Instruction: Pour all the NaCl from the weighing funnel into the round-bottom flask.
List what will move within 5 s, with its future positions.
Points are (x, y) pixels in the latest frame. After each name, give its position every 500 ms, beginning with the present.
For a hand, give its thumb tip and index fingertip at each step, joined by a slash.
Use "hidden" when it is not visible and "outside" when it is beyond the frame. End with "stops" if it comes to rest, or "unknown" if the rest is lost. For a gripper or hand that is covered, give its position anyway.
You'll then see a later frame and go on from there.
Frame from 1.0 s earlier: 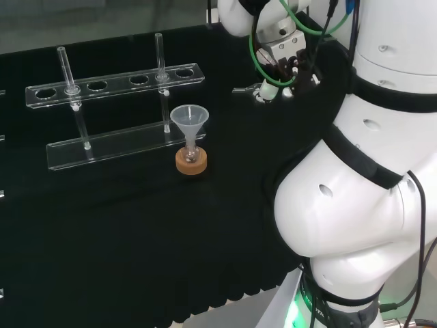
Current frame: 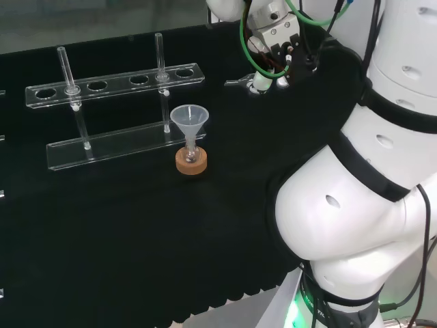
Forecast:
clear glass weighing funnel: (246, 82) (238, 88) (230, 93) (223, 97) (218, 100) (215, 102) (206, 97) (197, 90) (214, 97) (214, 103) (212, 105)
robot hand: (254, 91)/(251, 83) (247, 96)/(243, 87) (240, 101)/(236, 92) (234, 105)/(229, 96) (229, 108)/(224, 98) (227, 109)/(222, 99) (218, 103)/(213, 93) (209, 96)/(204, 86) (225, 102)/(219, 92) (226, 107)/(221, 97) (223, 108)/(217, 98)

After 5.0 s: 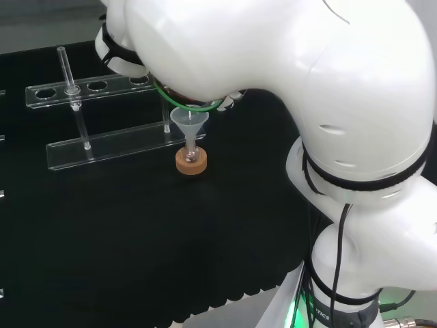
robot hand: (223, 108)/(217, 98) (220, 107)/(213, 98) (217, 107)/(209, 98) (214, 106)/(206, 98) (211, 105)/(203, 98) (209, 104)/(201, 98) (208, 104)/(200, 98) (209, 102)/(201, 96) (212, 100)/(204, 93) (215, 97)/(206, 89) (221, 92)/(214, 84)

